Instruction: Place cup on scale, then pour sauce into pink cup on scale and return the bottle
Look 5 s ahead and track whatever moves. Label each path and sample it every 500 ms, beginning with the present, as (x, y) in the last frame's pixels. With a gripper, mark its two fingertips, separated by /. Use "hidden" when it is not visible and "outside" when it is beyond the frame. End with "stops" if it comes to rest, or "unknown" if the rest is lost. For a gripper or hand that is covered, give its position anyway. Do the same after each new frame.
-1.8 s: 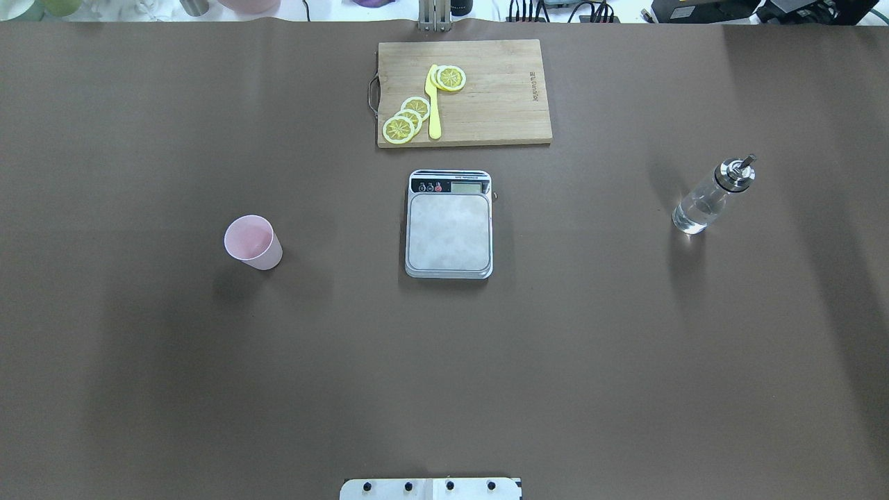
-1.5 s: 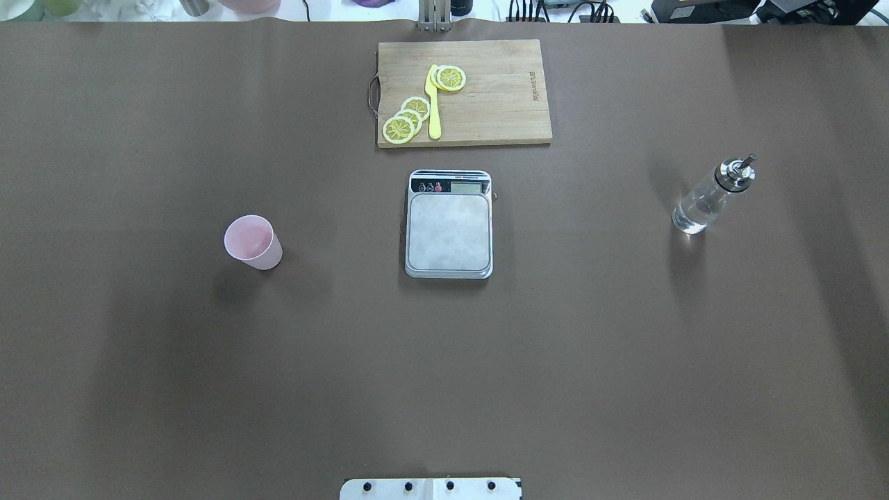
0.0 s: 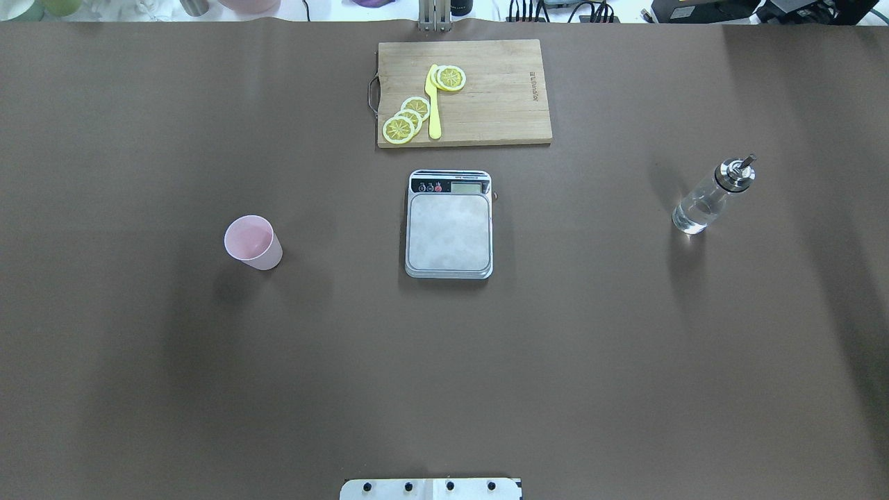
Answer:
pink plastic cup: (254, 243) (254, 243) (254, 243) (254, 243) (254, 243) (256, 244) (261, 237) (281, 211) (333, 188) (384, 164) (421, 165)
robot's left gripper: outside (9, 125)/(54, 126) (100, 182)/(147, 177) (158, 219)/(206, 215) (201, 237)/(243, 236) (219, 246)/(245, 246) (232, 243)/(233, 243) (260, 207)/(262, 207) (313, 173)/(315, 173) (354, 154)/(356, 153) (406, 159)/(408, 158)
robot's right gripper: outside outside (875, 172)/outside (874, 177)/outside (874, 178)/outside (875, 179)/outside stops

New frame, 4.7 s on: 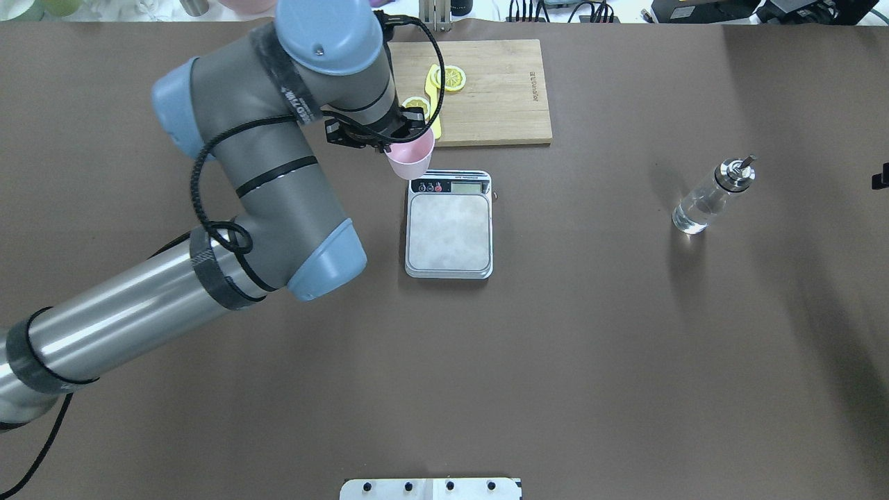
pink plastic cup: (410, 153) (432, 177) (446, 197) (447, 210) stops
robot's left gripper: (381, 150)/(383, 150) (418, 173)/(419, 173) (422, 199)/(424, 199) (425, 212)/(426, 212) (426, 213)/(427, 213) (426, 214)/(428, 214) (421, 214)/(434, 213) (395, 201)/(442, 204) (314, 155)/(373, 166) (167, 101)/(223, 128) (17, 79)/(70, 116)
robot's right gripper: (877, 184)/outside (878, 187)/outside (880, 190)/outside (881, 190)/outside (881, 190)/outside (881, 190)/outside (880, 190)/outside (880, 189)/outside (861, 184)/outside (835, 179)/(882, 171) (816, 199)/(860, 190)

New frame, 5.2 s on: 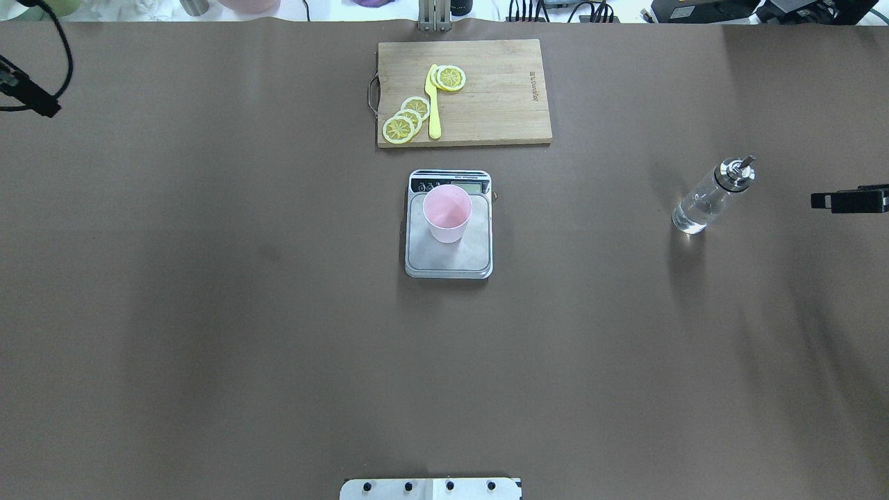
robot's left gripper: outside/(31, 117) outside outside stops
robot's right gripper: (812, 204)/(856, 197) (776, 225)/(823, 221) (744, 228)/(794, 223) (708, 215)/(757, 209) (689, 213)/(737, 207) (685, 212)/(733, 206) (679, 213)/(726, 206) (675, 212)/(722, 205) (676, 211)/(720, 205) (679, 209)/(712, 204) (680, 207)/(712, 202)

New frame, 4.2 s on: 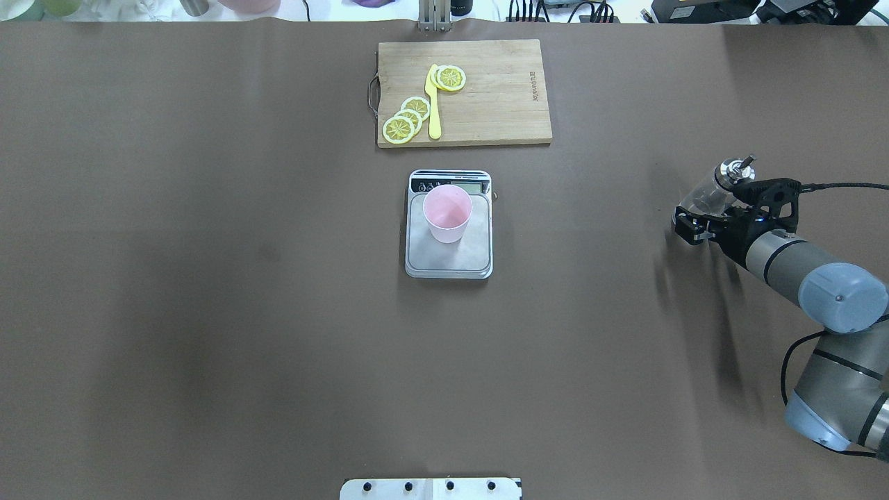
clear glass bottle with metal spout: (710, 197) (712, 194) (714, 192) (715, 189) (710, 182) (688, 175) (658, 170) (629, 170) (609, 176) (605, 184) (598, 191)
robot's right gripper: (677, 210)/(717, 204) (679, 209)/(711, 204) (681, 204)/(714, 199) (681, 200)/(714, 195) (676, 197)/(710, 192) (673, 190)/(710, 185) (642, 186)/(681, 179) (619, 190)/(658, 181) (596, 191)/(635, 182) (606, 196)/(645, 185) (601, 203)/(638, 191)

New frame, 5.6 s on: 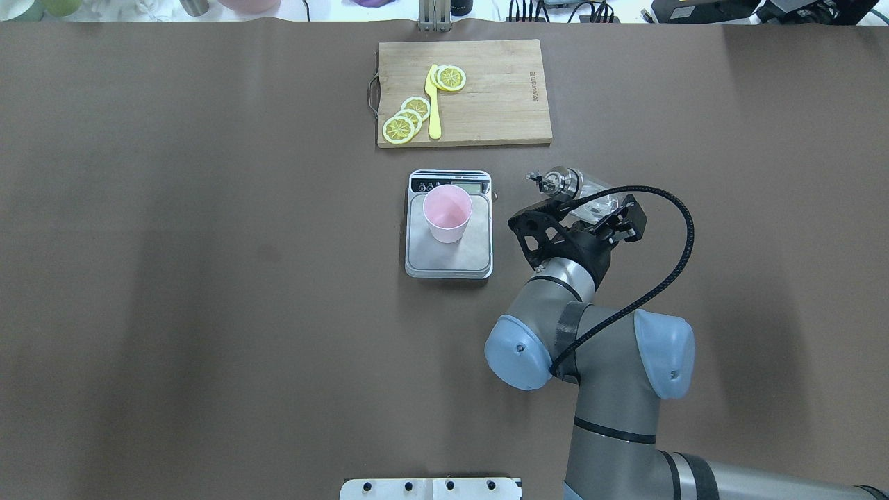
clear glass bottle with metal spout: (586, 197) (568, 198) (561, 195) (559, 189) (553, 185) (551, 182) (555, 184) (547, 183) (547, 182) (554, 185) (557, 189)
robot's right gripper: (594, 212)/(629, 200) (577, 211)/(608, 199) (572, 209)/(600, 197) (574, 200)/(600, 187) (572, 196)/(597, 184) (571, 193)/(594, 181) (577, 194)/(598, 182) (573, 192)/(591, 180) (576, 191)/(592, 179) (585, 193)/(600, 181) (588, 195)/(602, 184)

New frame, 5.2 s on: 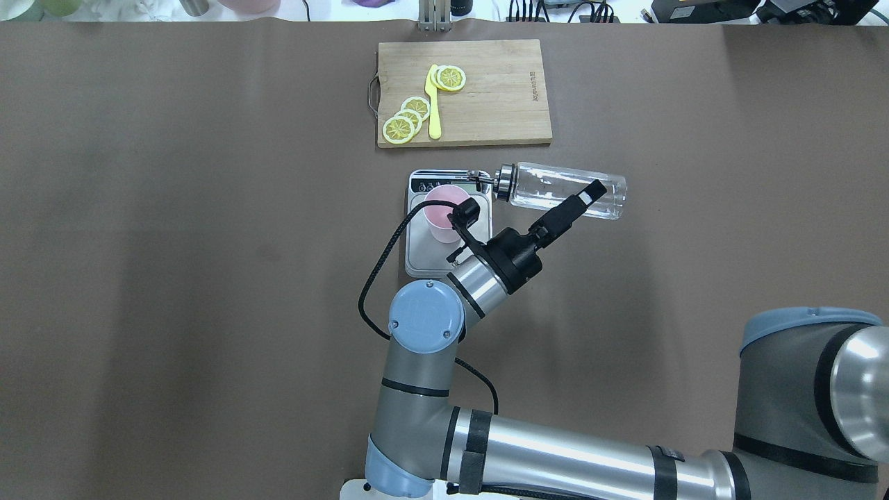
clear glass bottle with metal spout: (557, 190) (557, 192) (557, 193) (557, 193) (552, 189) (549, 184) (565, 177) (584, 161) (594, 153) (600, 150) (604, 147)
robot's right gripper: (590, 196)/(602, 185) (590, 199)/(600, 188) (594, 199)/(602, 189) (592, 199)/(601, 189) (587, 195)/(598, 187) (581, 191)/(597, 183) (591, 186)/(614, 177) (608, 177)/(641, 165) (602, 156)/(641, 140) (585, 162)/(627, 148) (586, 179)/(627, 171)

